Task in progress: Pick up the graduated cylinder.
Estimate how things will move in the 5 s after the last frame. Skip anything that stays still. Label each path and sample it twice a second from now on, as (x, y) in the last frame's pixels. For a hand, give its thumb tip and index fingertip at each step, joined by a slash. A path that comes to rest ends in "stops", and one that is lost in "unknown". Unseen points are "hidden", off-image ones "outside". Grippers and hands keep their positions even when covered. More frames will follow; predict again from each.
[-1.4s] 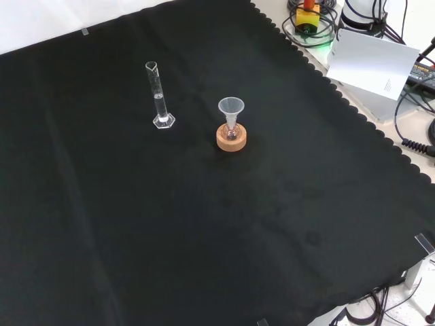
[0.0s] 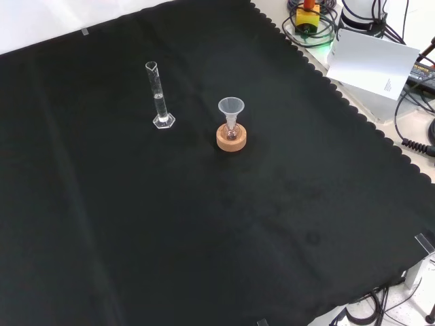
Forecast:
white and black robot hand: outside outside outside (122, 9)/(164, 23) (117, 10)/(163, 25) (130, 45)/(173, 52) (138, 67)/(179, 69) (138, 79)/(177, 79) (137, 89)/(174, 86) (139, 96)/(173, 91) (143, 101)/(172, 96)

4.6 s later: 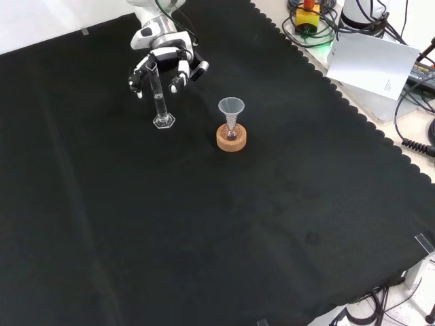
glass graduated cylinder: (158, 96) (158, 96) (158, 96) (158, 96) (159, 96) (159, 96) (158, 96) (159, 96) (159, 95) (158, 89) (159, 78)
white and black robot hand: (140, 97)/(173, 92) (143, 103)/(171, 97) (145, 103)/(171, 97) (148, 103)/(172, 97) (150, 105)/(172, 98) (151, 106)/(170, 99) (150, 106)/(168, 100) (150, 106)/(168, 100) (150, 104)/(168, 99) (149, 98)/(167, 93) (152, 87)/(169, 83)

